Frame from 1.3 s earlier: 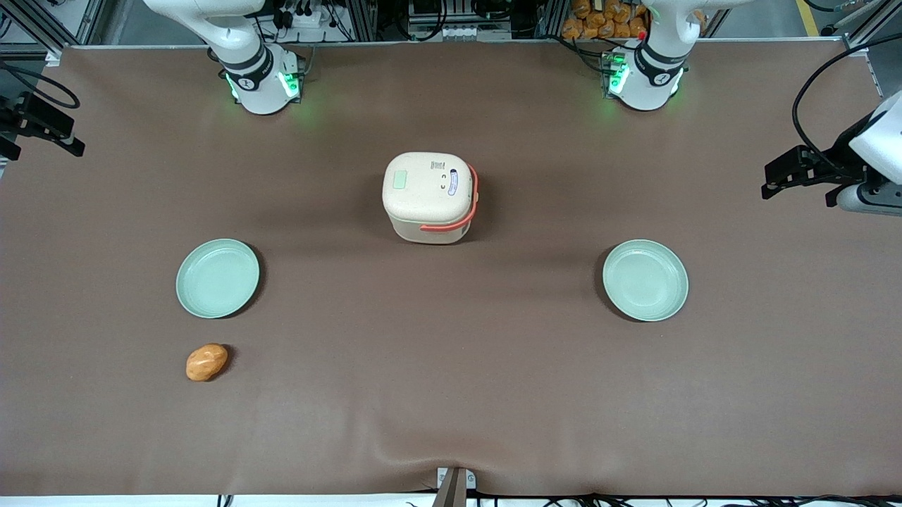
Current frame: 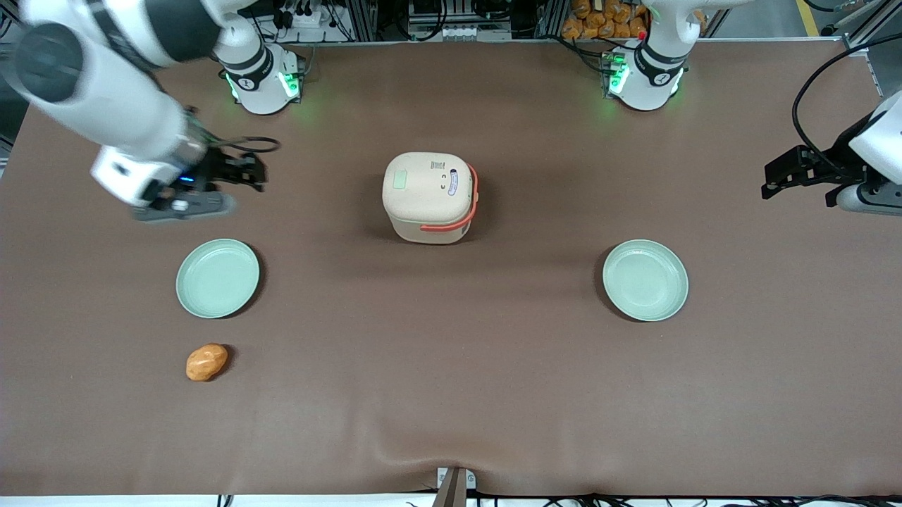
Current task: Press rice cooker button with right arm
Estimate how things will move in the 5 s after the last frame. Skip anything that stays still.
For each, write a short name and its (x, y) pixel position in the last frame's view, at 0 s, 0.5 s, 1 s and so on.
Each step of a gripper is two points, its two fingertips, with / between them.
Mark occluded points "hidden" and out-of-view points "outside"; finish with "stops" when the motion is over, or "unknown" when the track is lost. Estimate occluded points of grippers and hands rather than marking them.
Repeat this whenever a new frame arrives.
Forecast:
gripper: (222, 193)/(262, 187) (318, 192)/(319, 192) (365, 186)/(366, 186) (385, 186)/(386, 186) (395, 181)/(395, 181) (397, 180)/(397, 180) (398, 182)/(398, 182) (376, 184)/(378, 185) (273, 180)/(312, 183) (142, 185)/(195, 187) (72, 178)/(128, 181)

